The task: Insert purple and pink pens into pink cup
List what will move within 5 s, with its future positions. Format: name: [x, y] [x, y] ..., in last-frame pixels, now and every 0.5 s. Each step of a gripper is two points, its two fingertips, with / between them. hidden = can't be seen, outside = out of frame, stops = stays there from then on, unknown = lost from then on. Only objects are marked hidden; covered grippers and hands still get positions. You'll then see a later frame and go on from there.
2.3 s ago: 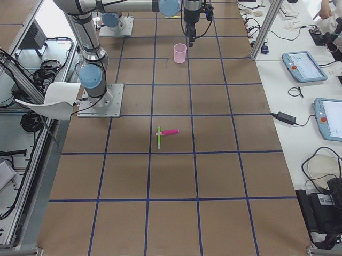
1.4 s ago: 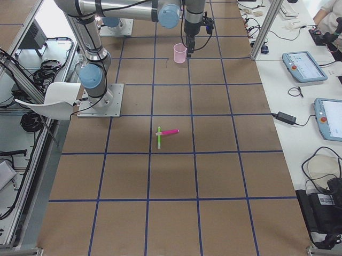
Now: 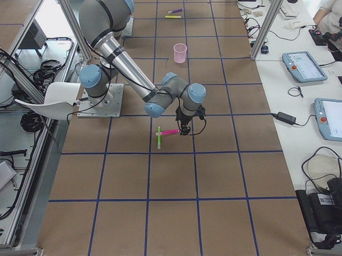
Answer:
pink pen: [167, 132] [167, 132] [167, 132] [167, 132] [177, 120] [187, 106] [189, 75] [191, 44] [188, 36] [183, 42] [182, 46]
right gripper: [184, 135]/[184, 131] [181, 135]/[181, 131] [179, 135]/[179, 132] [176, 135]/[176, 132] [186, 120]/[186, 117] [195, 104]/[195, 102] [196, 72]/[195, 70] [197, 39]/[196, 38] [195, 30]/[193, 29] [190, 37]/[188, 35] [191, 38]/[190, 37]

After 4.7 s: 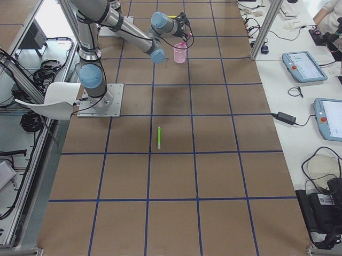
pink pen: [182, 44] [181, 47] [181, 50] [181, 52] stops
purple pen: hidden hidden hidden hidden hidden [183, 34] [183, 38] [182, 44] [182, 47] [180, 49] [179, 50]
right gripper: [189, 38]/[187, 37] [192, 38]/[191, 36] [196, 38]/[194, 36] [196, 39]/[195, 37] [187, 43]/[187, 40] [187, 47]/[187, 43] stops
left gripper: outside outside outside outside outside [186, 30]/[185, 29] [185, 34]/[184, 32] [184, 38]/[183, 37] [184, 42]/[183, 40] outside outside

